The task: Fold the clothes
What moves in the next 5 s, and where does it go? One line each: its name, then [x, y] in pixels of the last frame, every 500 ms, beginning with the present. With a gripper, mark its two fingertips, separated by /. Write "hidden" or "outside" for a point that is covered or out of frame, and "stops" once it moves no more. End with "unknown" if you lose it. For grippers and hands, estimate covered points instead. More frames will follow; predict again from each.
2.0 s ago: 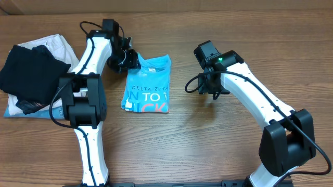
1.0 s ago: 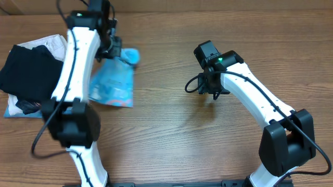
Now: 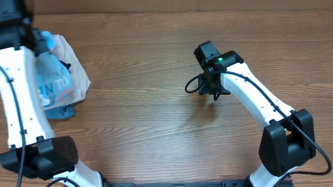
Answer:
folded blue printed T-shirt: [44, 74] [32, 72] [34, 73] [33, 75] stops
robot's left gripper: [23, 52]/[24, 52] outside [6, 61]/[6, 60] outside/[15, 55] outside/[4, 31] [83, 15]/[112, 13] [115, 40]/[143, 45] [117, 61]/[145, 65] [103, 93]/[133, 98] [73, 112]/[107, 108] [71, 117]/[105, 113]
robot's right gripper: [205, 90]/[220, 90] [206, 91]/[221, 91] [206, 91]/[221, 91] [206, 91]/[221, 91] [195, 82]/[219, 83] [191, 57]/[215, 59] [211, 57]/[235, 61] [222, 82]/[247, 88] [227, 103]/[252, 108] stops

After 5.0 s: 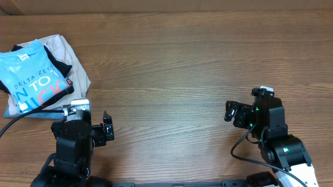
robot's left gripper: [71, 117]/[105, 113] [71, 117]/[105, 113] [71, 117]/[104, 113] [71, 117]/[105, 113] [71, 117]/[105, 113] [71, 117]/[105, 113] [63, 127]/[96, 119] [79, 110]/[109, 107] [91, 109]/[119, 110] stops
robot's right gripper: [227, 103]/[252, 108] [242, 105]/[269, 110] [242, 103]/[269, 103] [234, 107]/[261, 104] stops

